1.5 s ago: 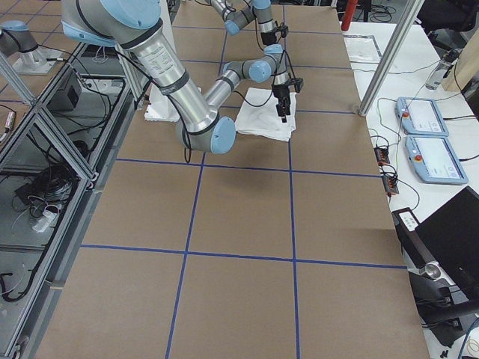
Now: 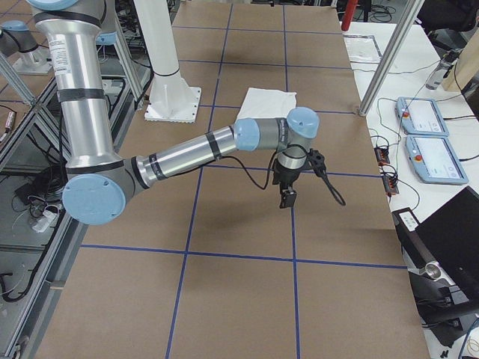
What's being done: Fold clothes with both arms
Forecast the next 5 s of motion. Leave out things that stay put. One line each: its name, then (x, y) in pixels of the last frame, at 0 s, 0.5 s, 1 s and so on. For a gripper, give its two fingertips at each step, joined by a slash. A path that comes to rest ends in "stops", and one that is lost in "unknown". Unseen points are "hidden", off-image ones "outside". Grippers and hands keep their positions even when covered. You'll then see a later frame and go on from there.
robot's left gripper: (278, 1)/(272, 8) outside/(270, 1) outside stops
robot's right gripper: (275, 185)/(282, 207) (254, 213)/(257, 238) (253, 215)/(255, 240) (253, 215)/(256, 239) (252, 216)/(255, 241) (251, 218)/(254, 242) (251, 218)/(253, 243) (252, 218)/(254, 244) stops

